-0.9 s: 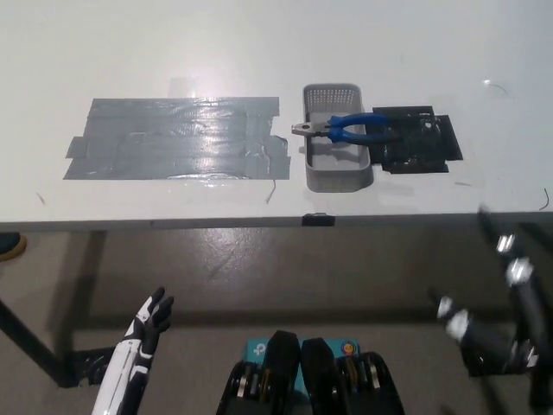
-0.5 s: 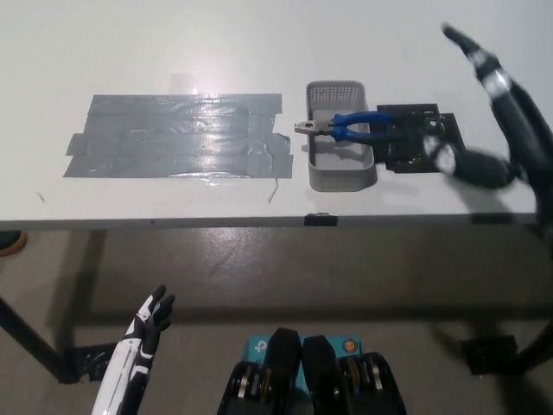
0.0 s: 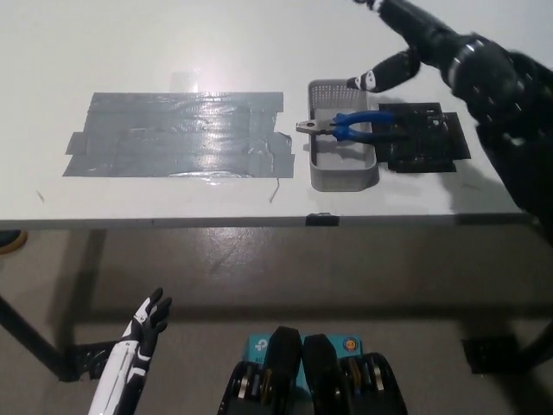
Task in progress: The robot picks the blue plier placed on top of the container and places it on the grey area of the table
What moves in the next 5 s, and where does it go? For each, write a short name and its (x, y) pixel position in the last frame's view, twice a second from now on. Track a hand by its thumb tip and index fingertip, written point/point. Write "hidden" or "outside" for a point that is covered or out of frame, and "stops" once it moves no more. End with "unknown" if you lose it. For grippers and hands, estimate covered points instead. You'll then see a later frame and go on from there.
left robot hand: (152, 319)/(161, 289) (152, 331)/(159, 289) (154, 331)/(161, 287) (156, 331)/(164, 286) (162, 331)/(169, 287) (165, 327)/(176, 286) (167, 322)/(181, 283) (170, 318)/(184, 281) (170, 314)/(187, 280) (171, 310)/(191, 277) (175, 302)/(196, 273)
right robot hand: (348, 83)/(353, 0) (307, 115)/(286, 40) (339, 140)/(322, 73) (357, 156)/(343, 93) (360, 157)/(347, 94) (361, 158)/(348, 95) (359, 155)/(346, 93) (344, 151)/(332, 93) (343, 154)/(331, 100) (347, 154)/(335, 106) (343, 150)/(339, 113)

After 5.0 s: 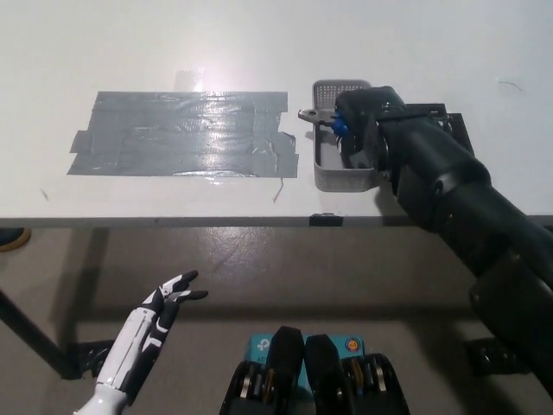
blue-handled pliers: (354, 124) (358, 110) (358, 39) (302, 37) (227, 105) (224, 154) (238, 177) (235, 193) stops
left robot hand: (175, 302)/(196, 273) (175, 298)/(200, 271) (176, 297)/(202, 271) (178, 298)/(203, 271) (182, 310)/(195, 271) (197, 323)/(211, 273) (203, 324)/(217, 269) (203, 323)/(216, 269) (200, 322)/(213, 270) (204, 297)/(215, 248) (177, 276)/(190, 229)
right robot hand: (343, 150)/(339, 113) (347, 134)/(341, 94) (347, 64)/(341, 27) (291, 61)/(282, 21) (213, 129)/(204, 89) (208, 170)/(194, 128) (217, 155)/(202, 84) (206, 50)/(203, 0) outside (409, 48)/(449, 0) (392, 195)/(443, 119)

